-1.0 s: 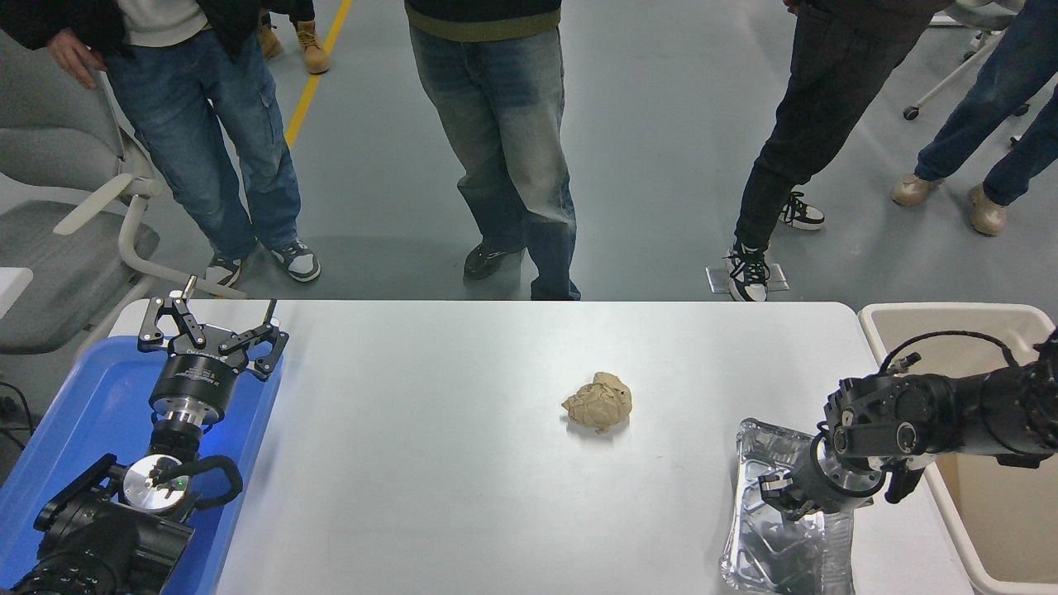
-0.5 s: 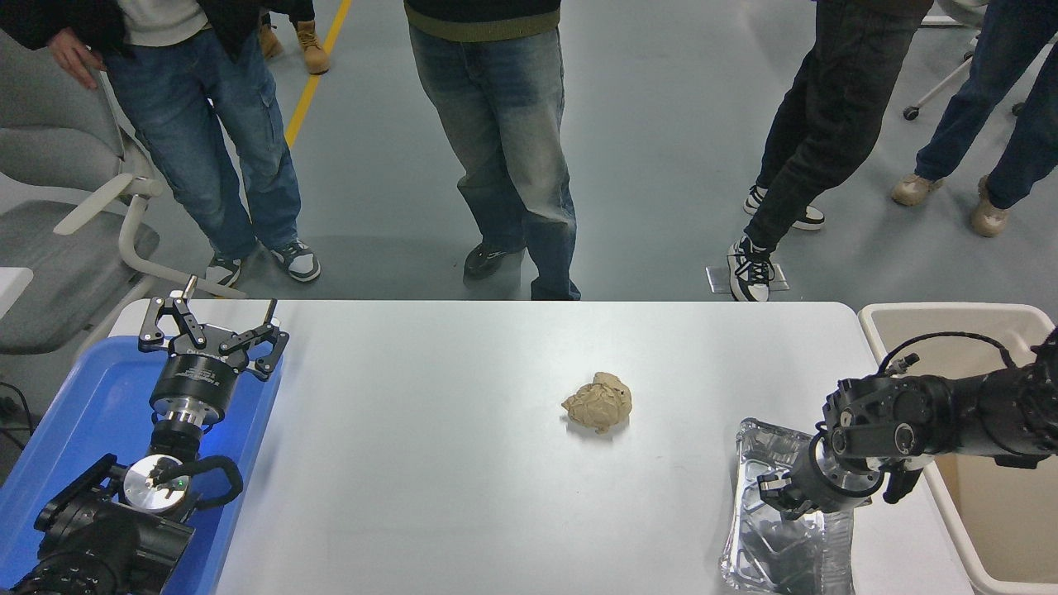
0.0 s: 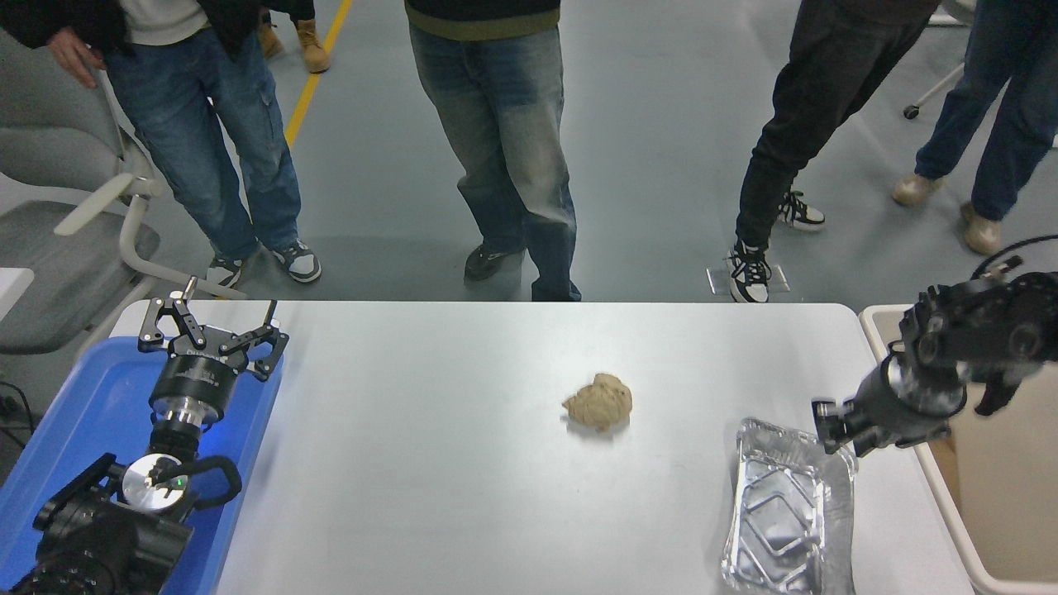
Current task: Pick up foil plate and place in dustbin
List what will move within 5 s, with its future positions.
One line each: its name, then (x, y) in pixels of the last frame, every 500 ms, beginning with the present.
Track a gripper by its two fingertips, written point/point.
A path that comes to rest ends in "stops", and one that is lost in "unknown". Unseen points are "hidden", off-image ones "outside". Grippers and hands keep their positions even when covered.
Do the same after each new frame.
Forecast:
silver foil tray: (790, 512) (790, 512) (790, 512) (790, 512) (790, 512) (790, 512) (789, 512) (789, 505) (834, 452) (925, 332) (960, 305)
robot's right gripper: (812, 441)/(889, 450) (858, 356)/(953, 364) (846, 279)/(950, 281) (862, 358)/(965, 366) (852, 466)/(937, 478) (804, 519)/(877, 534) (821, 538)/(821, 538) (822, 534)/(822, 534) (876, 464)/(876, 464) (977, 342)/(977, 342) (1046, 303)/(1046, 303)

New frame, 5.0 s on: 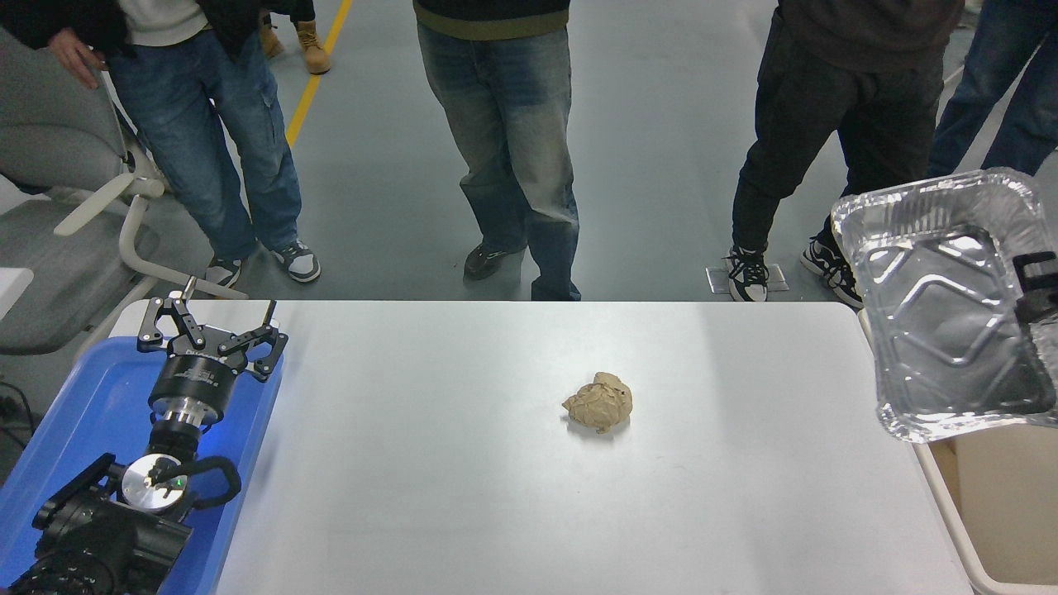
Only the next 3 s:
silver foil tray: (960, 304) (1056, 298) (1056, 369) (1021, 423) (989, 464) hidden hidden
robot's right gripper: (1048, 302)/(1048, 302) outside outside outside (1031, 437)/outside (981, 356)/outside (801, 348)/(880, 370)

